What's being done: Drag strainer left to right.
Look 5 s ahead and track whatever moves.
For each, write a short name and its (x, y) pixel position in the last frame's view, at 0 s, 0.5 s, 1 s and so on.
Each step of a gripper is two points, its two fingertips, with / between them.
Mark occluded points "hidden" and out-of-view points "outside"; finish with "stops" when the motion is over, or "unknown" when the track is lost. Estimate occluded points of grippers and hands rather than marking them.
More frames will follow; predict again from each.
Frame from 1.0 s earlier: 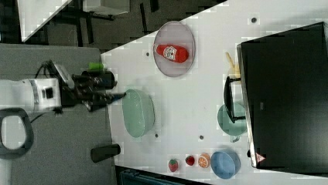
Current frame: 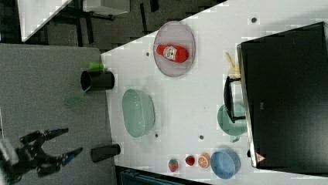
green oval strainer: (138, 113) (138, 113) (139, 113) (139, 113) (139, 113) (145, 113) (152, 112) (165, 112) (177, 111) (185, 112) (191, 112)
black robot gripper: (68, 130)/(83, 149) (93, 120)/(104, 136) (113, 112)/(121, 128) (127, 109)/(132, 127) (140, 105)/(143, 126) (149, 103)/(151, 124) (157, 101)/(158, 123) (170, 99)/(172, 122) (182, 98)/(184, 122) (190, 98)/(192, 122) (196, 99)/(200, 122)

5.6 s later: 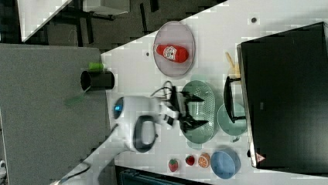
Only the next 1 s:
black robot gripper: (204, 100)/(209, 122) (153, 107)/(162, 129) (106, 113)/(118, 135)

